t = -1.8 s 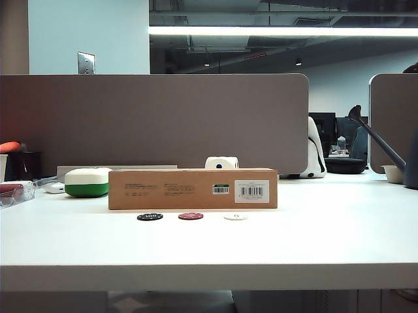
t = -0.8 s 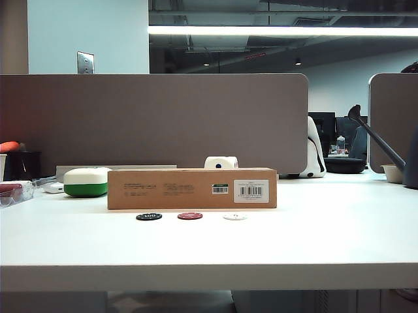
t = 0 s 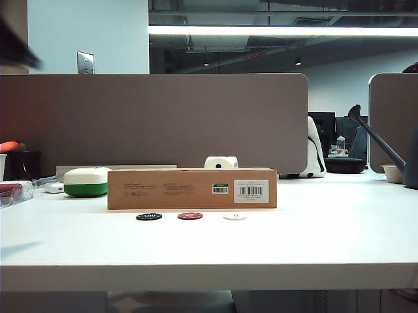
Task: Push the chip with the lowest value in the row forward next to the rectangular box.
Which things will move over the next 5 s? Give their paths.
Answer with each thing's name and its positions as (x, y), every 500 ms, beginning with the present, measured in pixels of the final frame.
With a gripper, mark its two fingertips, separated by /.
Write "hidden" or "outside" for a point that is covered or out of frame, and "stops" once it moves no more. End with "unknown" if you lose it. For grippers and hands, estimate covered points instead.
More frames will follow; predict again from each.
robot's left gripper: (38, 63)/(38, 63) (106, 125)/(106, 125) (89, 154)/(89, 154) (109, 152)/(109, 152) stops
robot's right gripper: outside outside outside outside (320, 121)/(320, 121) (242, 210)/(242, 210) (237, 218)/(237, 218) (239, 222)/(239, 222) (236, 220)/(236, 220) (237, 216)/(237, 216) (237, 215)/(237, 215)

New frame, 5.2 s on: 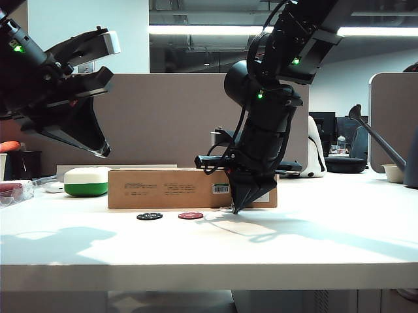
robot's left gripper: (108, 152)/(108, 152) (108, 152)/(108, 152) (108, 152)/(108, 152) (108, 147)/(108, 147) (98, 98)/(98, 98) (33, 76)/(33, 76) (7, 27)/(7, 27) outside outside outside outside
robot's right gripper: (235, 215)/(235, 215) (243, 207)/(243, 207) (246, 144)/(246, 144) (246, 70)/(246, 70) outside outside stops

